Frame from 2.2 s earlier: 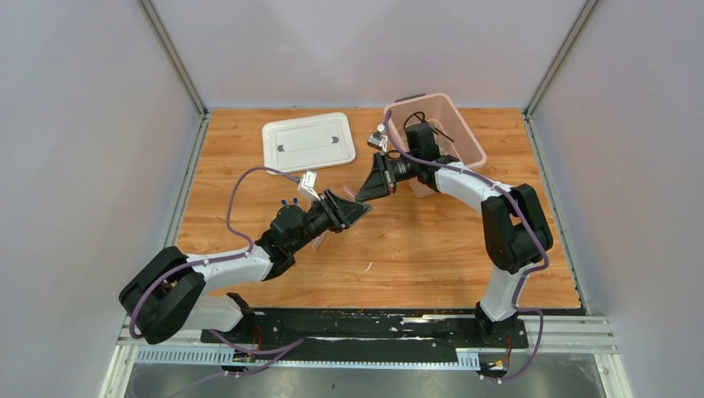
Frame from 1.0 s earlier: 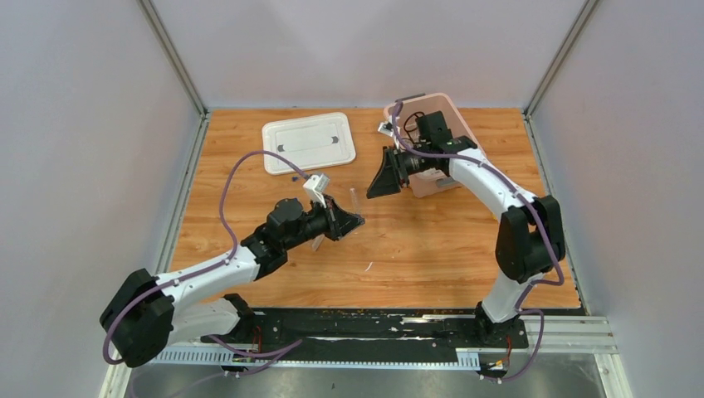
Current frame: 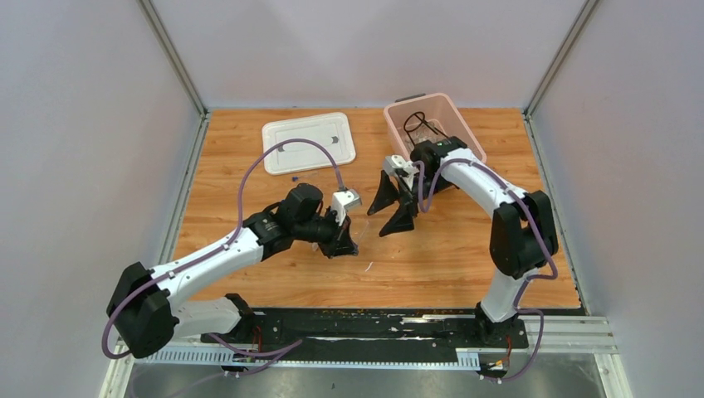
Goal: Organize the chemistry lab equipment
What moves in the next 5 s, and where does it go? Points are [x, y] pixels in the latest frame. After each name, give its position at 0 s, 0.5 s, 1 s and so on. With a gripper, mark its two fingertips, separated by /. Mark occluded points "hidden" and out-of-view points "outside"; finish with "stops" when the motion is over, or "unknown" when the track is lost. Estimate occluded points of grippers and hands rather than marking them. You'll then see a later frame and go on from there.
blue-capped test tube: [362, 236] [365, 236] [365, 235] [367, 229] [363, 219] [353, 211] [352, 207] [353, 206] [354, 204] [355, 198] [352, 194]
robot's left gripper: [357, 252]/[357, 252] [359, 251]/[359, 251] [358, 248]/[361, 251] [333, 225]/[351, 247] [327, 219]/[344, 228] [331, 214]/[340, 207] [346, 207]/[348, 201] [349, 204]/[350, 201] [352, 205]/[352, 205] [342, 200]/[342, 200] [344, 192]/[344, 192]
robot's right gripper: [379, 234]/[368, 215] [370, 241]/[362, 231] [365, 234]/[363, 231] [367, 227]/[365, 225] [364, 210]/[364, 209] [357, 198]/[356, 199] [356, 196]/[356, 197] [359, 193]/[359, 194] [361, 192]/[361, 193] [364, 196]/[362, 196] [384, 201]/[385, 176]

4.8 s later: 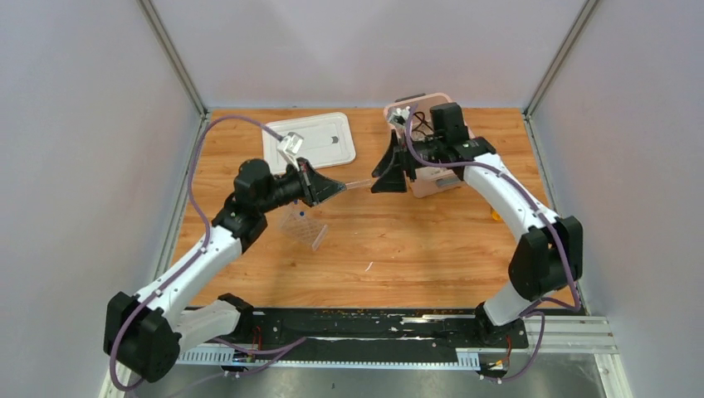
blue-capped test tube: [355, 185] [344, 214] [346, 218] [345, 219] [343, 221] [333, 225] [332, 222] [332, 221] [331, 221] [326, 222] [315, 221]
robot's left gripper: [344, 186]/[344, 186] [336, 211]/[336, 211] [338, 216]/[338, 216] [338, 216]/[338, 216] [330, 207]/[341, 221] [318, 209]/[330, 216] [325, 207]/[329, 209] [328, 209]/[330, 210] [330, 215]/[333, 217] [327, 216]/[327, 216] [306, 208]/[306, 208]
robot's right gripper: [372, 188]/[372, 175] [388, 234]/[381, 196] [351, 231]/[347, 206] [347, 228]/[345, 216] [343, 228]/[343, 224] [335, 233]/[334, 231] [333, 234]/[332, 232] [333, 233]/[332, 232] [334, 233]/[333, 232] [334, 238]/[333, 226] [341, 233]/[341, 215]

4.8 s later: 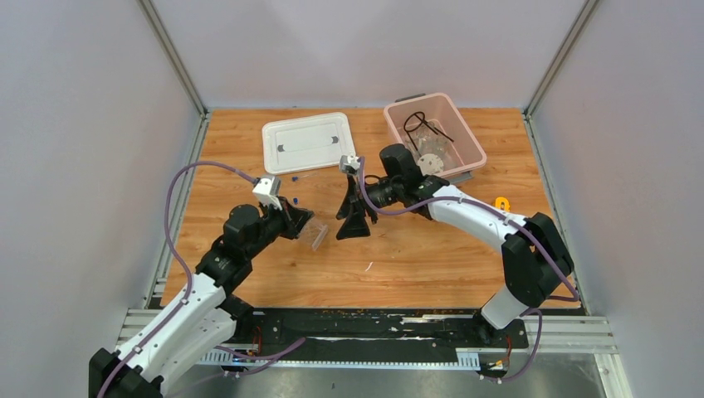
robot's left gripper: [311, 211]/[311, 211] [306, 204]/[306, 204] [308, 206]/[308, 206] [308, 203]/[308, 203] [306, 202]/[310, 203] [304, 203]/[313, 205] [294, 184]/[318, 190] [283, 177]/[291, 176] [294, 170]/[301, 170] [298, 171]/[307, 172] [302, 176]/[311, 178]

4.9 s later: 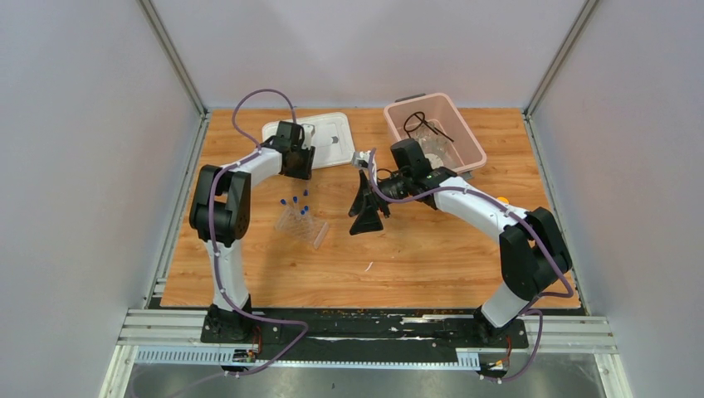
blue-capped test tube: [307, 183] [309, 185] [308, 186] [322, 200] [340, 189] [345, 199] [350, 209] [352, 213] [355, 217] stops
robot's left gripper: [302, 176]/[311, 177] [303, 179]/[313, 180] [312, 184]/[312, 184] [327, 196]/[327, 196] [343, 182]/[343, 182] [346, 191]/[346, 191] [352, 203]/[352, 203] [357, 210]/[357, 210] [359, 211]/[359, 211] stops
robot's right gripper: [350, 231]/[348, 215] [350, 231]/[348, 215] [350, 231]/[348, 215] [350, 231]/[349, 214] [352, 228]/[350, 208] [360, 212]/[360, 195] [357, 208]/[358, 197] [356, 206]/[357, 201] stops

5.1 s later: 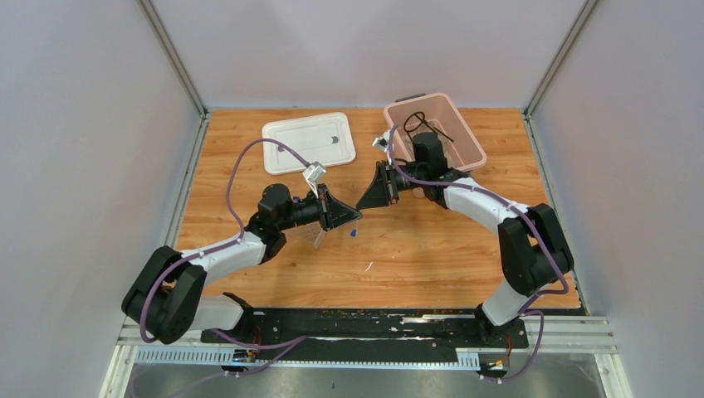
blue-capped test tube: [356, 219] [357, 219] [357, 219] [357, 218] [359, 215] [359, 214] [360, 217] [360, 220] [361, 229] [363, 241] [364, 242]
robot's left gripper: [361, 214]/[361, 214] [361, 213]/[361, 213] [357, 211]/[361, 217] [340, 213]/[350, 229] [344, 222]/[351, 229] [358, 225]/[360, 227] [362, 225]/[362, 225] [361, 231]/[361, 231] [355, 244]/[355, 244] [360, 249]/[360, 249] [361, 249]/[361, 249]
robot's right gripper: [356, 207]/[356, 206] [355, 206]/[355, 206] [355, 207]/[355, 206] [355, 203]/[355, 203] [357, 201]/[357, 200] [357, 201]/[357, 200] [358, 203]/[357, 201] [369, 213]/[365, 193] [389, 245]/[376, 208] [376, 252]/[364, 232] [373, 243]/[367, 234]

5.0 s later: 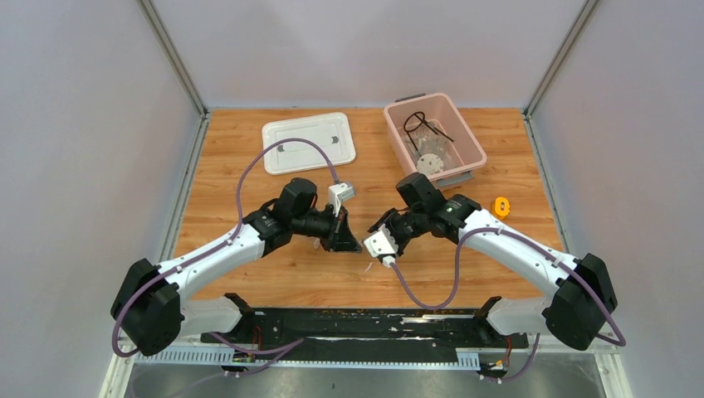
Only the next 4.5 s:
blue-capped test tube: [364, 242] [364, 242] [357, 232] [349, 223] [344, 220] [341, 220] [330, 214] [322, 216] [315, 218] [316, 219]
robot's left gripper: [361, 249]/[361, 249] [355, 240]/[363, 249] [324, 216]/[343, 233] [327, 212]/[337, 222] [336, 211]/[340, 213] [337, 213]/[337, 213] [324, 206]/[324, 206] [311, 206]/[311, 206] [315, 207]/[315, 207] [317, 207]/[317, 207]
robot's right gripper: [373, 243]/[367, 234] [370, 241]/[369, 238] [361, 235]/[360, 232] [352, 225]/[352, 222] [348, 230]/[347, 228] [347, 231]/[347, 228] [354, 237]/[353, 214] [359, 232]/[360, 209] stops

